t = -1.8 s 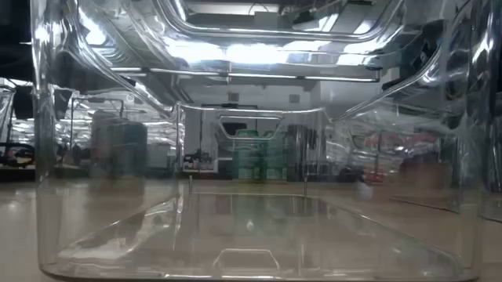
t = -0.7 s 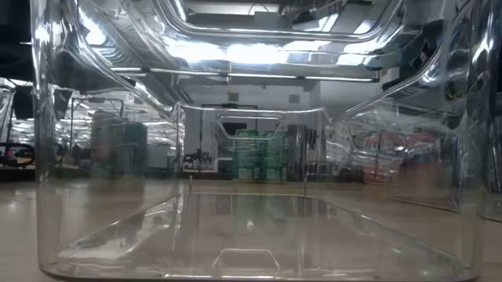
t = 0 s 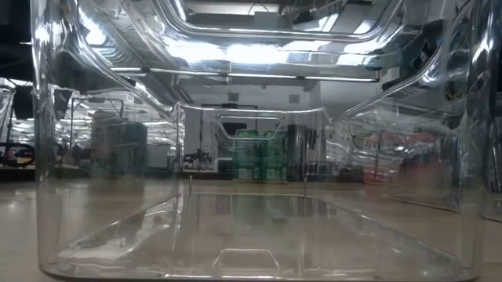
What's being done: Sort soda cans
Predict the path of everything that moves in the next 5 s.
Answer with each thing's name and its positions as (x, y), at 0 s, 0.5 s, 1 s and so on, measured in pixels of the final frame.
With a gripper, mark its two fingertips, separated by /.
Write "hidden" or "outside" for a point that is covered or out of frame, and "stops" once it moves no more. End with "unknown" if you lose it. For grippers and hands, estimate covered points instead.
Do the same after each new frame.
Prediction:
green Sprite can: (274, 157) (274, 157) (274, 157) (274, 157) (274, 157) (274, 157) (274, 157) (274, 157) (275, 157) (280, 157) (285, 157)
robot's right gripper: (372, 91)/(371, 89) (370, 89)/(369, 86) (356, 78)/(356, 75) (311, 52)/(311, 50) (276, 60)/(275, 56) (269, 83)/(257, 67) (281, 118)/(260, 106) (280, 133)/(258, 123) (279, 145)/(257, 136) (287, 152)/(263, 145) (296, 167)/(271, 161)

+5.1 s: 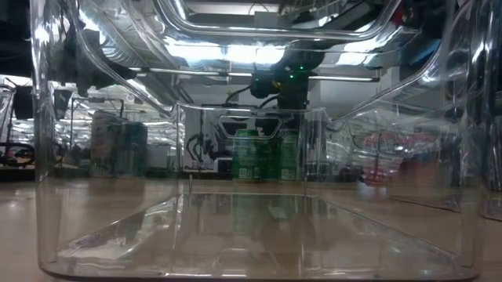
green Sprite can: (286, 157) (286, 157) (292, 120) (314, 68) (390, 22) (468, 56) (479, 101) (482, 122) (482, 137) (481, 143) (480, 143)
robot's right gripper: (296, 168)/(270, 163) (292, 164)/(270, 159) (292, 128)/(270, 122) (319, 67)/(292, 61) (395, 25)/(348, 32) (500, 66)/(423, 76) outside/(436, 117) outside/(441, 150) outside/(424, 147) outside/(420, 109) (352, 46)/(312, 27)

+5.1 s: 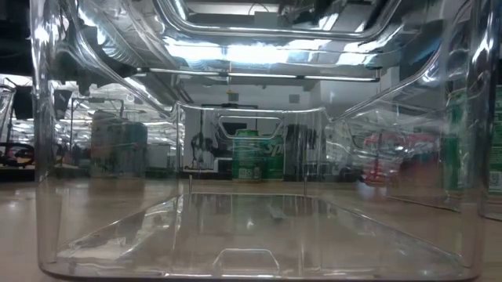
green Sprite can: (246, 156) (246, 156) (246, 156) (246, 156) (246, 156) (246, 156) (247, 156) (250, 155) (250, 155) (249, 154) (262, 122)
robot's right gripper: (330, 49)/(295, 28) (264, 84)/(243, 61) (250, 106)/(234, 85) (253, 124)/(235, 108) (252, 123)/(235, 107) (253, 136)/(234, 122) (251, 147)/(232, 133) (255, 160)/(233, 149) (252, 164)/(232, 154) (250, 158)/(232, 149) (265, 123)/(244, 116)

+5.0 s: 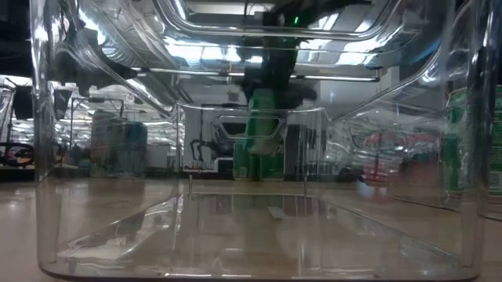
green Sprite can: (262, 122) (300, 56) (348, 27) (384, 34) (410, 66) (419, 108) (419, 138) (419, 143) stops
robot's right gripper: (265, 123)/(244, 116) (304, 64)/(276, 60) (348, 21)/(313, 18) (408, 47)/(359, 47) (433, 89)/(377, 88) (426, 132)/(371, 127) (426, 143)/(364, 134) (427, 113)/(360, 112) (356, 43)/(310, 31) (293, 2)/outside (274, 21)/outside

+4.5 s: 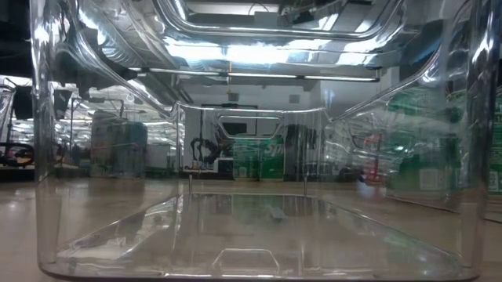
clear plastic bin: (257, 141) (257, 141) (257, 141) (257, 141) (257, 141) (257, 141) (253, 141) (240, 141) (227, 141) (223, 141) (223, 141)
robot's right gripper: (293, 2)/outside (274, 21)/outside (272, 77)/(264, 61) (265, 109)/(261, 97) (261, 121)/(258, 112) (261, 138)/(259, 129) (264, 150)/(262, 141) (264, 150)/(261, 142) stops

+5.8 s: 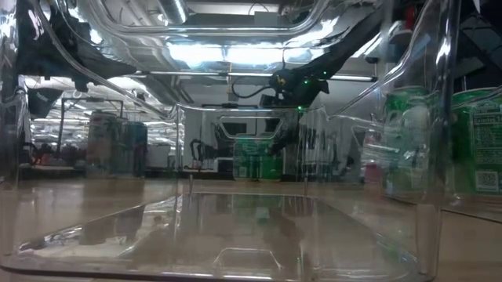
green Sprite can: (480, 143) (480, 143) (480, 143) (480, 143) (480, 143) (480, 143) (480, 143) (477, 144) (472, 145) stops
green Sprite can: (271, 158) (281, 126) (292, 94) (331, 48) (388, 23) (459, 20) hidden hidden hidden hidden (494, 149)
robot's right gripper: (262, 150)/(256, 142) (264, 132)/(257, 124) (283, 86)/(270, 80) (326, 33)/(303, 33) outside/(343, 2) outside outside/(483, 38) outside/(481, 91) outside/(472, 121) outside/(480, 91) outside/(461, 67)

